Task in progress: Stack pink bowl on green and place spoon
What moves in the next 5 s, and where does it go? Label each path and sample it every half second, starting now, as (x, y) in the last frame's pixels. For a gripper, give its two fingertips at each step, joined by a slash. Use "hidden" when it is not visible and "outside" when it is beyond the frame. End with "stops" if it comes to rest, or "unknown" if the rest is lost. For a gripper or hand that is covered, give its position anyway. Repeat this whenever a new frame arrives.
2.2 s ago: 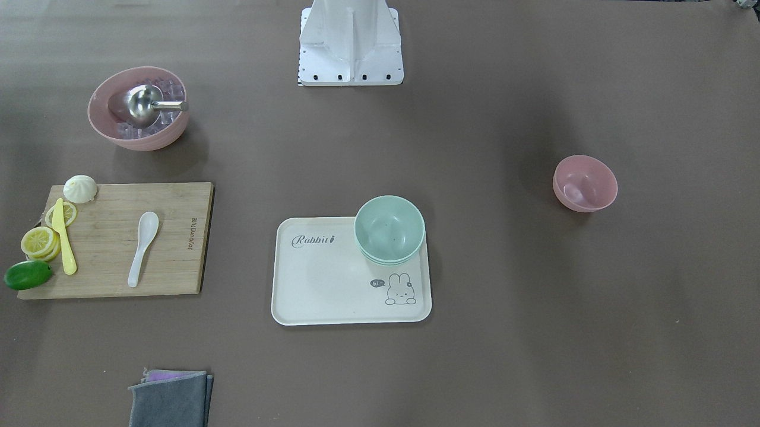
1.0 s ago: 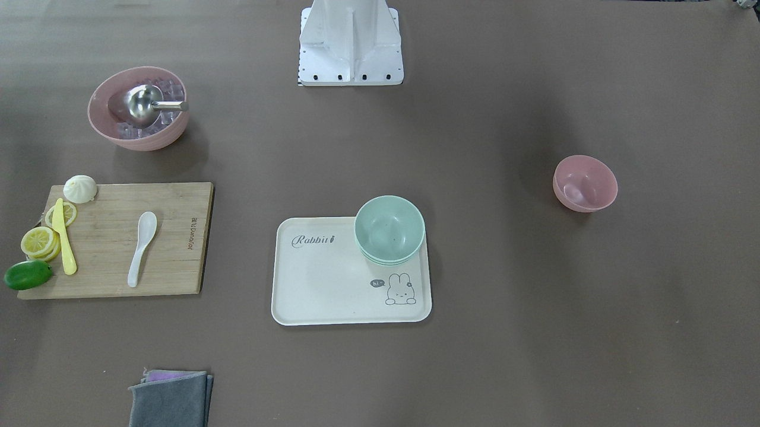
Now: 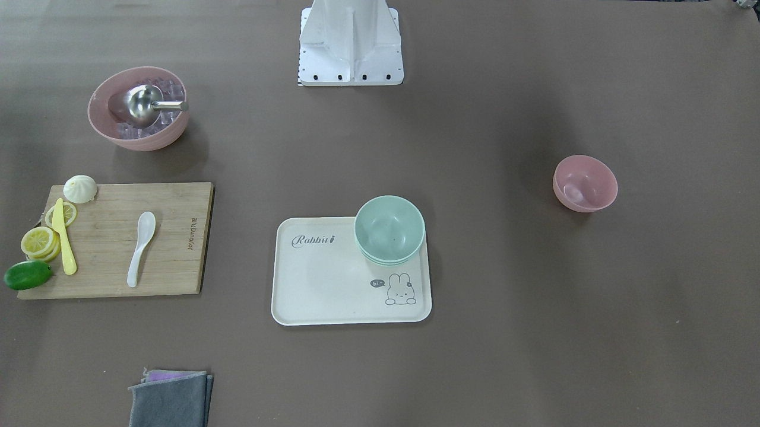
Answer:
robot's left gripper: outside outside outside outside outside (755, 196)/(709, 195) (681, 201)/(641, 199) (641, 190)/(605, 188) (626, 190)/(604, 189) (604, 185)/(603, 185) (619, 183)/(618, 183)

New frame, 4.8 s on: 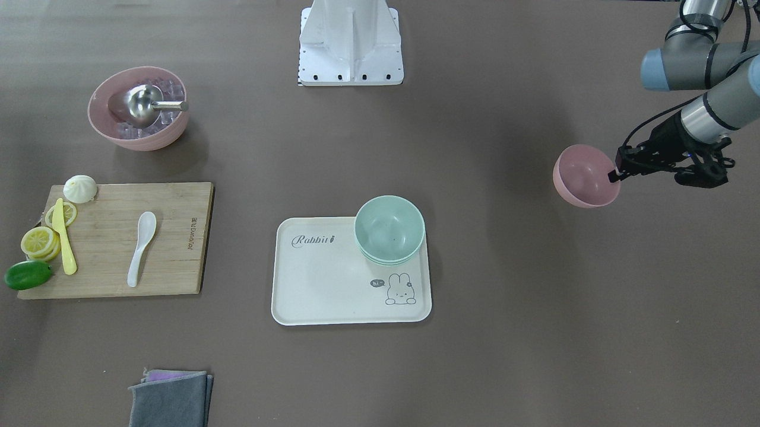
small pink bowl: (587, 176) (581, 187) (550, 188) (515, 187) (485, 186) (478, 187) (471, 188) (444, 203) (418, 209) (403, 203) (397, 207)
white spoon: (142, 246) (142, 246) (142, 246) (142, 246) (142, 246) (139, 247) (135, 248) (130, 251) stops
robot's left gripper: (611, 180)/(610, 180) (615, 188)/(613, 188) (570, 187)/(568, 187) (525, 183)/(523, 183) (520, 182)/(518, 183) (517, 183)/(516, 183) (511, 183)/(509, 184) (471, 203)/(470, 203) (449, 212)/(448, 212) (429, 206)/(427, 206) (423, 210)/(421, 210)
robot's right gripper: outside (12, 221)/outside (119, 243)/(70, 243) (151, 256)/(106, 257) (162, 256)/(123, 257) (153, 256)/(136, 256) (146, 257)/(137, 257) (137, 263)/(128, 263) (138, 264)/(130, 264) stops

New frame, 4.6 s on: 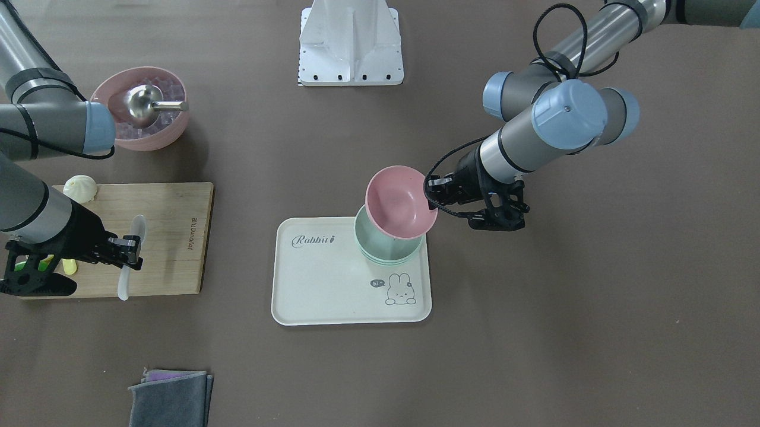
small pink bowl: (401, 203) (397, 207) (392, 211) (390, 216) (390, 221) stops
white spoon: (133, 255) (133, 255) (133, 255) (133, 255) (149, 252) (187, 244) (250, 234) (341, 222) (368, 232) (382, 246) (384, 248)
robot's left gripper: (427, 206)/(425, 206) (422, 210)/(421, 210) (422, 214)/(420, 213) (421, 220)/(420, 220) (428, 223)/(412, 221) (457, 226)/(417, 227) (621, 233)/(586, 238) (684, 223)/(648, 224) (686, 221)/(651, 222) (686, 221)/(651, 223) (696, 220)/(661, 222)
robot's right gripper: (142, 266)/(134, 266) (143, 266)/(134, 266) (143, 266)/(134, 266) (142, 266)/(134, 266) (143, 266)/(134, 266) (164, 262)/(156, 263) (281, 238)/(272, 238) (360, 229)/(352, 229) (383, 235)/(374, 235) (386, 238)/(377, 238) (397, 228)/(351, 229)

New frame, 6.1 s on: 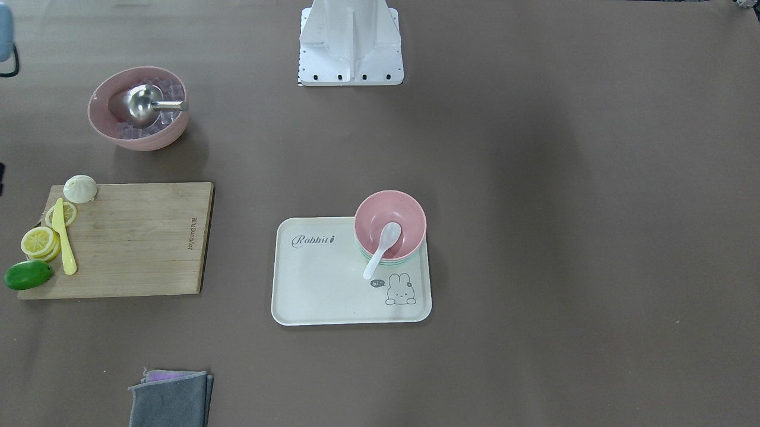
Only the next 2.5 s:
robot's right gripper: (1, 192)/outside outside outside outside stops

